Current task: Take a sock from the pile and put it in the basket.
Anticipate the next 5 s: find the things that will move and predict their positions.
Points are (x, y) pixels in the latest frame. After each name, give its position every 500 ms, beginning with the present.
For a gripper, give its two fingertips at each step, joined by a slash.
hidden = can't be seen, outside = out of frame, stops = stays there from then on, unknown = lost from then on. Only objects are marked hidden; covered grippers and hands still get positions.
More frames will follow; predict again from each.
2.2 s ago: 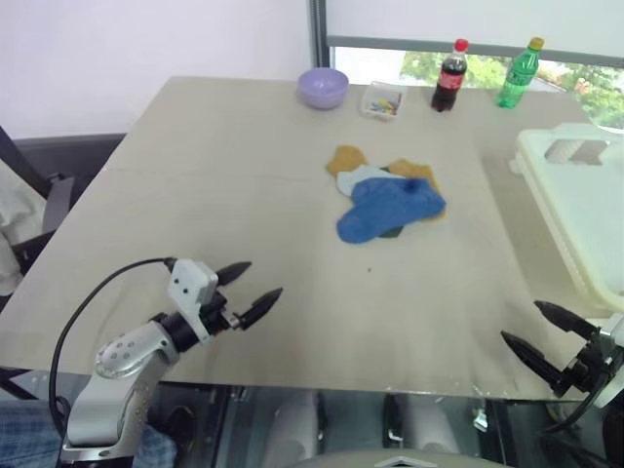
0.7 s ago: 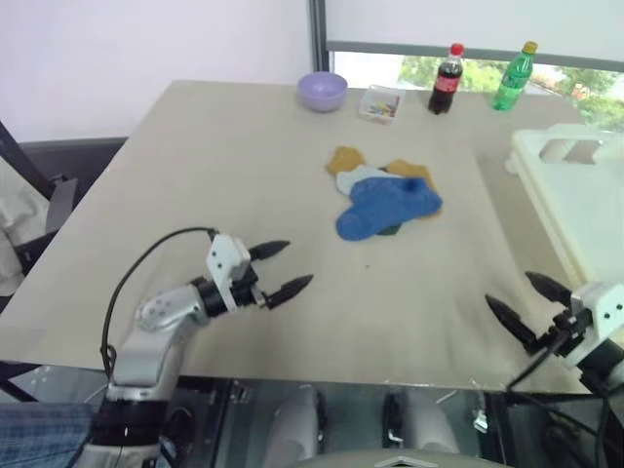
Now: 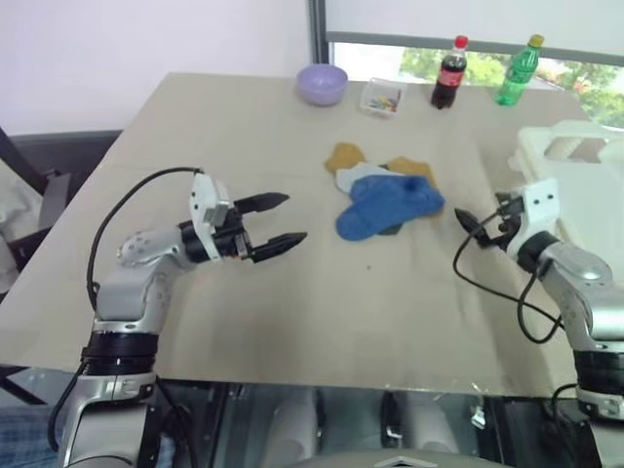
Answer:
blue sock: (387, 209) (386, 208) (382, 207) (377, 207) (377, 207) (377, 207) (374, 207) (376, 271) (385, 305) (397, 317) (405, 324)
left gripper: (290, 197)/(307, 234) (285, 212)/(303, 248) (281, 218)/(301, 254) (281, 220)/(302, 255) (278, 221)/(299, 255) (277, 222)/(299, 255) (274, 223)/(297, 256) (277, 223)/(299, 258) (284, 225)/(304, 260) (293, 227)/(312, 263) (316, 245)/(329, 285)
right gripper: (495, 194)/(454, 209) (449, 187)/(415, 202) (421, 189)/(400, 198) (414, 194)/(410, 197) (418, 195)/(414, 197) (418, 197)/(414, 200) (411, 194)/(408, 197) (393, 295)/(390, 300) (403, 332)/(401, 337) (433, 326)/(431, 331) (460, 316)/(453, 329)

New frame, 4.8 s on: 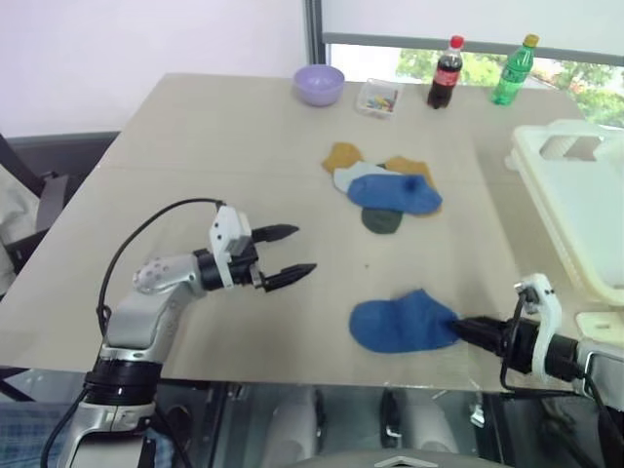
blue sock: (405, 324) (405, 324) (405, 324) (396, 315) (384, 305) (380, 306) (380, 306) (378, 305) stops
left gripper: (299, 228)/(317, 265) (341, 270)/(348, 314) (374, 278)/(380, 324) (362, 289)/(365, 317) (347, 297)/(348, 304) (336, 267)/(345, 292) (336, 218)/(349, 244) (348, 187)/(361, 211) (338, 199)/(350, 223) (324, 201)/(336, 225) (318, 203)/(332, 228)
right gripper: (451, 323)/(449, 327) (473, 305)/(458, 331) (460, 297)/(446, 319) (450, 294)/(433, 315) (441, 287)/(421, 307) (444, 284)/(428, 305) (450, 264)/(431, 286) (450, 244)/(429, 261) (453, 212)/(434, 219) (432, 200)/(426, 204) (427, 199)/(423, 202)

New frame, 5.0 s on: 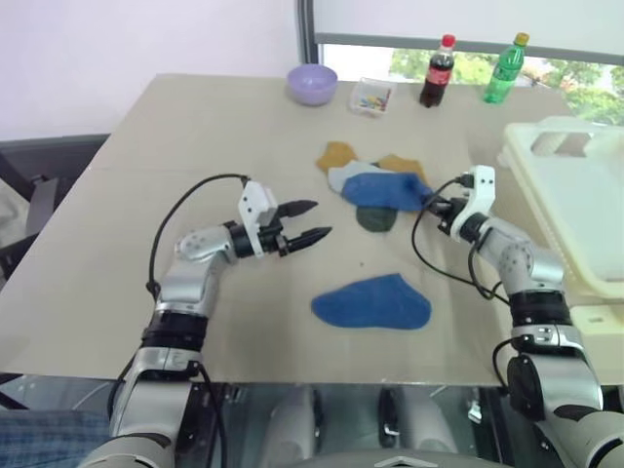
blue sock: (388, 191) (372, 192) (336, 246) (359, 259) (363, 259) (363, 259) (361, 259) (355, 256) (366, 290) (378, 298) (379, 302)
left gripper: (318, 203)/(332, 228) (315, 209)/(329, 234) (314, 211)/(329, 235) (299, 228)/(312, 252) (304, 238)/(315, 259) (314, 247)/(320, 263) (315, 256)/(317, 260) (299, 257)/(300, 260) (308, 288)/(308, 292) (322, 297)/(322, 301) (326, 292)/(326, 295)
right gripper: (427, 199)/(423, 202) (376, 210)/(373, 214) (357, 237)/(355, 241) (401, 262)/(399, 265) (403, 260)/(401, 263) (404, 258)/(402, 260) (402, 254)/(400, 256) (406, 251)/(404, 254) (418, 285)/(416, 288) (432, 294)/(430, 298) (429, 304)/(427, 307)

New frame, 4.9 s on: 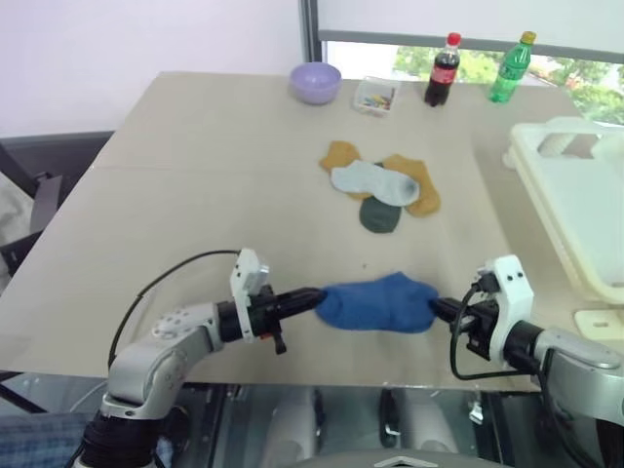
blue sock: (377, 307) (380, 307) (382, 308) (382, 308) (382, 305) (382, 305) (392, 303) (399, 302) (411, 306) stops
blue sock: (378, 301) (380, 303) (382, 304) (383, 305) (383, 302) (382, 302) (390, 301) (398, 299) (411, 305) stops
left gripper: (325, 292)/(325, 295) (330, 292)/(330, 295) (334, 296)/(334, 300) (336, 296)/(336, 299) (330, 293)/(339, 311) (332, 295)/(341, 315) (361, 298)/(365, 307) (381, 294)/(384, 301) (400, 292)/(404, 299) (409, 296)/(413, 303) (413, 298)/(417, 306)
right gripper: (430, 302)/(428, 305) (426, 312)/(423, 316) (422, 268)/(401, 296) (403, 284)/(397, 313) (394, 289)/(393, 311) (392, 290)/(391, 311) (390, 290)/(388, 313) (393, 288)/(390, 311) (424, 281)/(415, 327) (440, 278)/(418, 317) (430, 294)/(417, 310)

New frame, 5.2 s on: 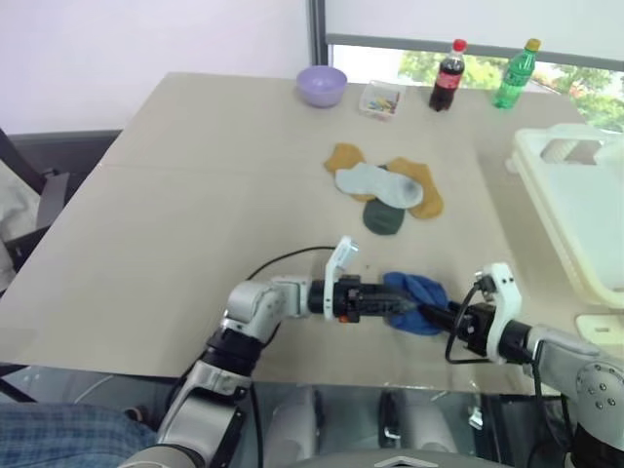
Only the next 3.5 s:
blue sock: (414, 305) (418, 294) (466, 254) (571, 214) (609, 226) (608, 233) (607, 240) (606, 244)
blue sock: (414, 303) (418, 293) (466, 254) (571, 213) (609, 225) (608, 232) (607, 239) (606, 243)
left gripper: (413, 298)/(417, 306) (399, 279)/(405, 294) (384, 245)/(396, 274) (414, 242)/(426, 273) (422, 223)/(437, 252) (418, 224)/(434, 254) (415, 225)/(432, 256) (400, 229)/(415, 259)
right gripper: (421, 306)/(418, 310) (425, 303)/(422, 307) (475, 265)/(472, 269) (568, 223)/(565, 227) outside outside outside (490, 318)/(464, 354)

